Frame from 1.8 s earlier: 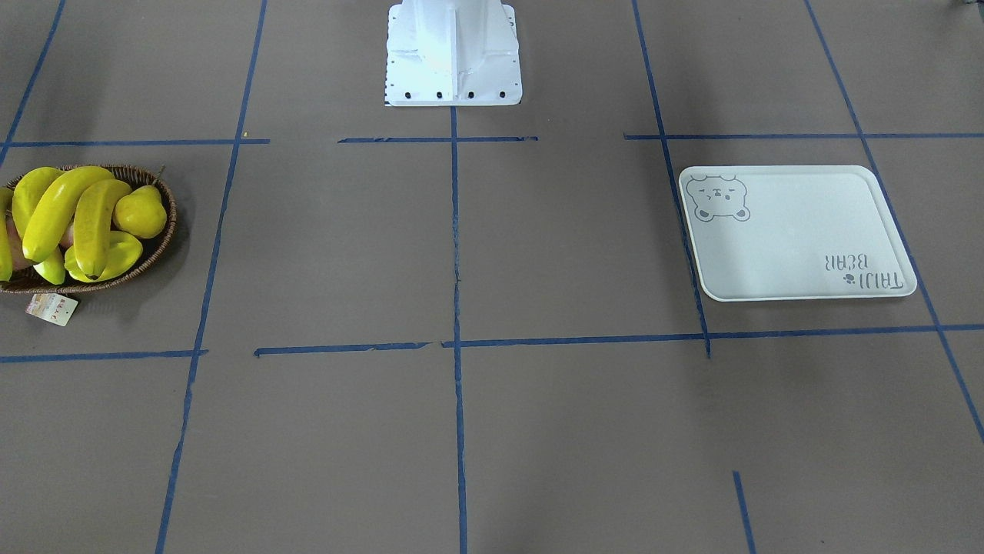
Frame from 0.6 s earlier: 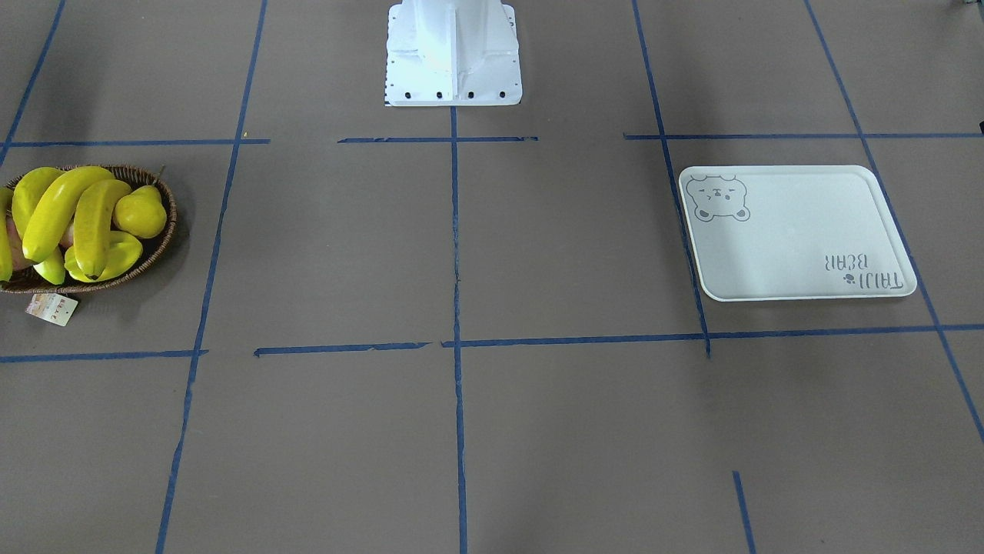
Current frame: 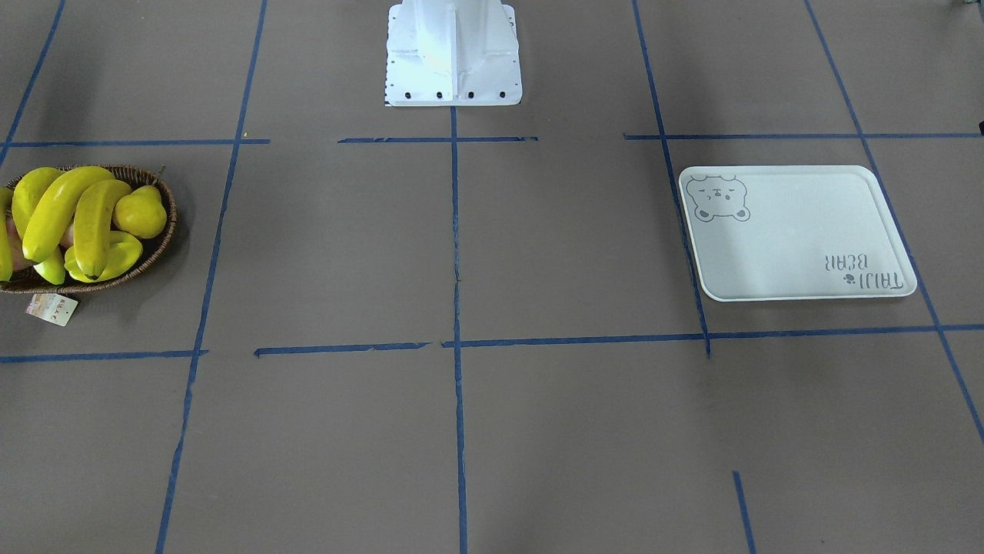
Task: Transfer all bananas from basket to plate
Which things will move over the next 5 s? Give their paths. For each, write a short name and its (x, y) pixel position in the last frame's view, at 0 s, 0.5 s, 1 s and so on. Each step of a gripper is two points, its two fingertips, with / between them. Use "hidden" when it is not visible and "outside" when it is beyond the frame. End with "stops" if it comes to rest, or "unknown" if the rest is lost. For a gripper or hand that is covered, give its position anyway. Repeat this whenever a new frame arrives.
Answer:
slender yellow banana: (2, 234) (2, 234) (2, 234) (1, 235) (1, 238) (0, 240) hidden hidden hidden hidden (227, 214)
robot's left gripper: outside/(982, 132) outside/(979, 133) outside/(979, 133) outside/(978, 133) outside/(978, 133) outside/(978, 133) outside/(978, 133) outside/(961, 135) outside/(964, 154) outside/(972, 178) outside/(948, 191)
robot's right gripper: outside outside (5, 200)/outside (11, 201)/outside (9, 205)/outside (7, 207)/outside outside outside outside (74, 185)/(46, 196) (263, 178)/(239, 187)

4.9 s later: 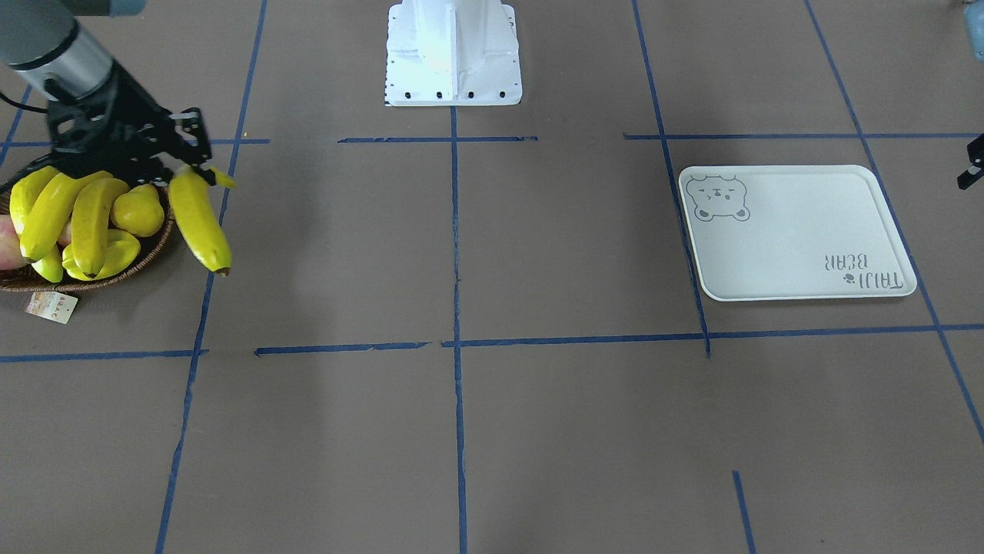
slender yellow banana: (198, 218) (307, 203) (415, 187) (473, 191) (497, 190) (510, 185) (513, 184) (515, 183) (517, 184) (530, 186) (642, 202)
robot's left gripper: outside/(962, 187) (924, 227)/(867, 213) (736, 230)/(686, 218) (634, 206)/(584, 188) (589, 197)/(538, 179) (550, 193)/(499, 176) (533, 194)/(484, 177) (512, 194)/(494, 188) (514, 195)/(496, 189) (531, 203)/(514, 199) (639, 232)/(624, 233)
robot's right gripper: (210, 184)/(185, 193) (370, 166)/(347, 174) (442, 153)/(420, 160) (489, 161)/(468, 170) (520, 163)/(499, 173) (528, 155)/(508, 166) (530, 151)/(510, 162) (530, 151)/(510, 162) (541, 136)/(496, 161) (526, 118)/(476, 147) (470, 145)/(418, 166)

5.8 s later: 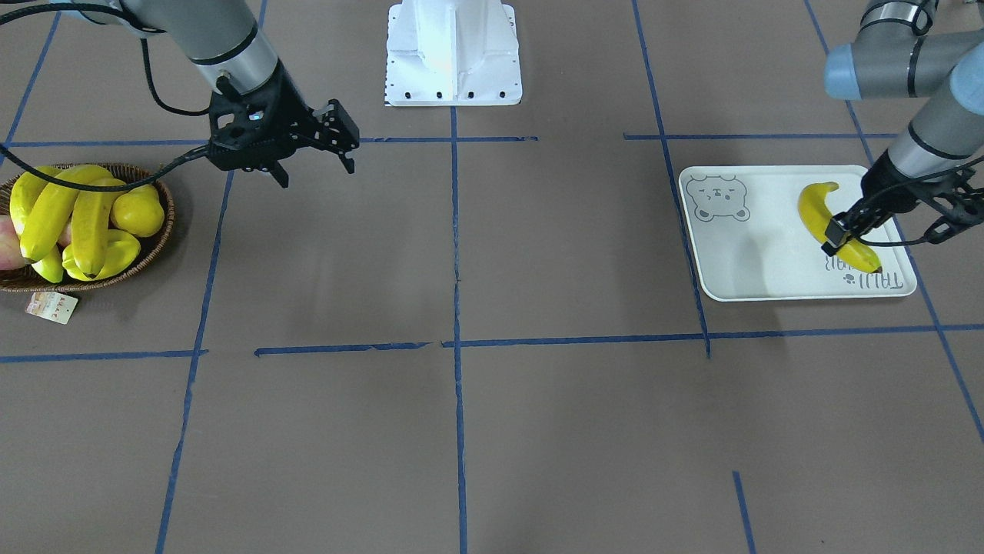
slender yellow banana: (832, 228) (869, 231) (892, 234) stops
robot's left gripper: (845, 246)/(831, 253) (895, 239)/(881, 245) (902, 249)/(886, 255) (915, 234)/(882, 244) (911, 228)/(877, 234) stops
robot's right gripper: (345, 172)/(285, 185) (238, 172)/(172, 188) (162, 169)/(92, 189) (125, 154)/(55, 174) (103, 158)/(36, 173) (121, 184)/(66, 193) (118, 195)/(74, 203) (122, 204)/(82, 212) (121, 211)/(85, 218) (119, 211)/(87, 217) (108, 200)/(74, 206)

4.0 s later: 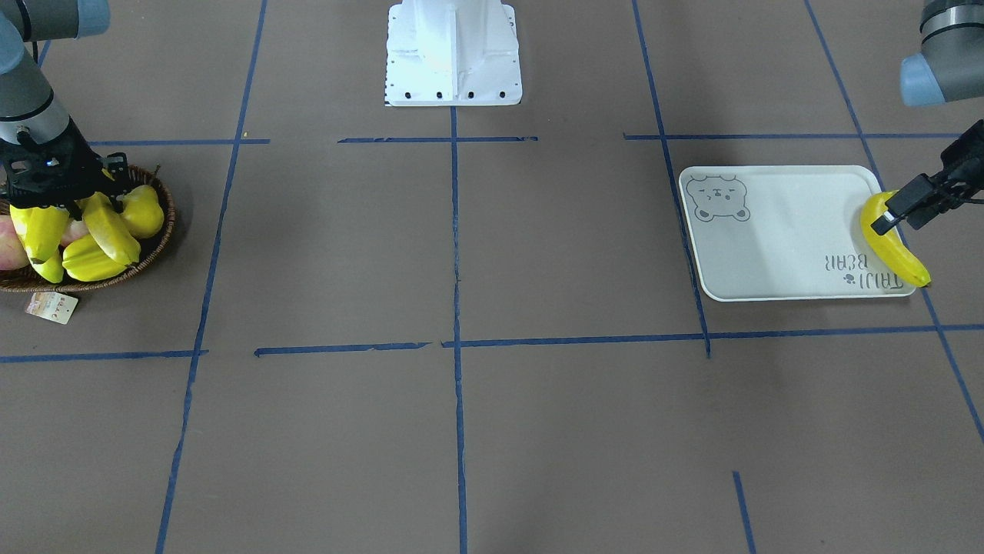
darker yellow banana: (108, 225) (102, 219) (95, 212) (134, 203) (218, 191) (302, 179) (355, 175) (429, 180) (475, 181) (489, 176) (504, 171)
robot's left gripper: (909, 227)/(876, 232) (909, 227)/(876, 232) (908, 227)/(875, 232) (905, 226)/(872, 230) (870, 223)/(839, 224) (789, 233)/(756, 229) (703, 225)/(669, 219) (620, 217)/(586, 212) (559, 207)/(524, 201) (524, 203)/(490, 198) (514, 203)/(483, 199)
robot's right gripper: (121, 211)/(85, 218) (119, 211)/(86, 217) (107, 198)/(73, 204) (106, 177)/(70, 183) (177, 172)/(143, 180) (309, 159)/(279, 168) (394, 155)/(366, 167) (454, 162)/(426, 172) (494, 165)/(465, 175) (512, 157)/(483, 167) (514, 155)/(485, 165)

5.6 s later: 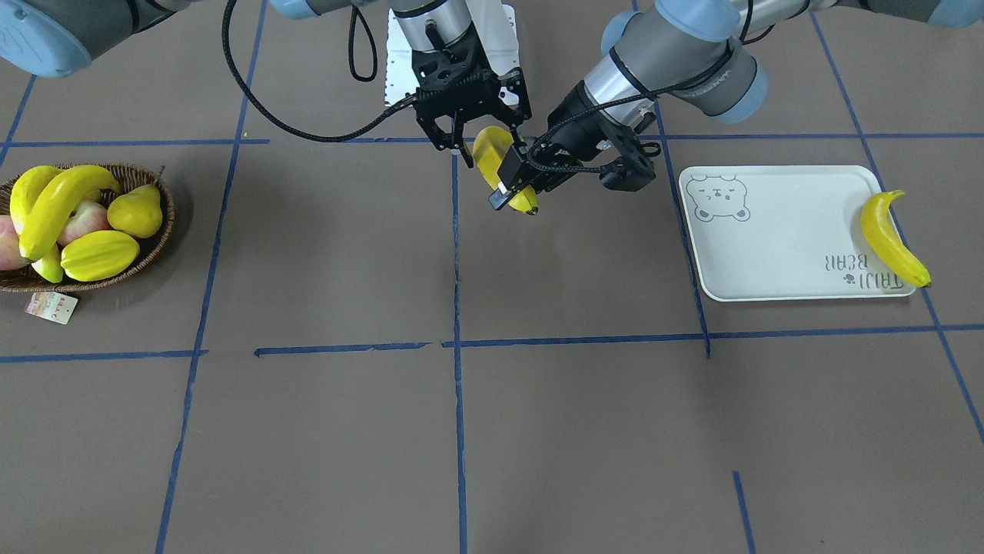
darker yellow banana: (501, 169) (524, 180) (577, 188) (689, 188) (779, 207) (844, 229) (871, 239) (866, 240) stops
robot's left gripper: (508, 206)/(493, 205) (516, 209)/(501, 209) (585, 231)/(572, 234) (700, 221)/(684, 226) (812, 238)/(796, 245) (857, 269)/(843, 277) (911, 266)/(890, 274) (923, 250)/(882, 259) (893, 244)/(848, 247) (884, 244)/(838, 245) (883, 243)/(838, 244)
robot's right gripper: (520, 150)/(476, 165) (521, 135)/(462, 158) (461, 145)/(403, 165) (371, 166)/(309, 181) (316, 160)/(252, 177) (312, 159)/(248, 176) (311, 159)/(247, 176) (286, 152)/(222, 168) (218, 132)/(154, 147) (136, 138)/(70, 144) (98, 158)/(39, 153)

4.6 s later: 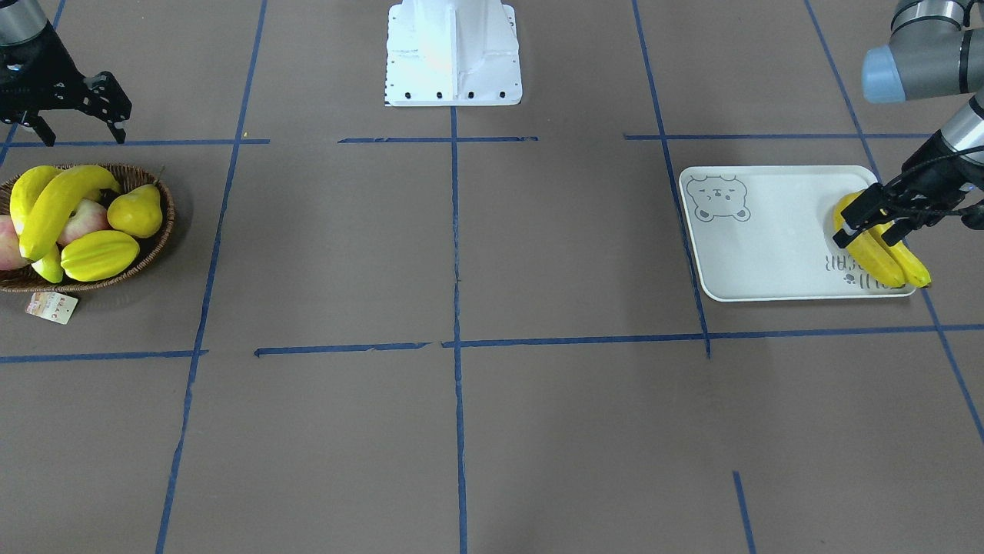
bright yellow banana: (55, 208) (55, 208) (55, 208) (55, 208) (54, 207) (49, 206) (45, 204) (70, 202) (158, 198) (245, 195) (309, 192)
robot's left gripper: (884, 243)/(838, 245) (883, 243)/(838, 244) (882, 242)/(837, 243) (882, 241)/(837, 242) (882, 240)/(837, 241) (883, 240)/(837, 242) (882, 241)/(837, 242) (881, 240)/(836, 241) (852, 241)/(806, 237) (798, 246)/(752, 234) (725, 243)/(681, 232)
robot's right gripper: (124, 140)/(58, 144) (99, 162)/(41, 156) (104, 178)/(53, 168) (102, 188)/(55, 177) (108, 189)/(69, 180) (107, 193)/(70, 185) (98, 195)/(73, 189) (79, 181)/(52, 176) (141, 177)/(115, 176) (244, 181)/(221, 186) (369, 159)/(348, 166)

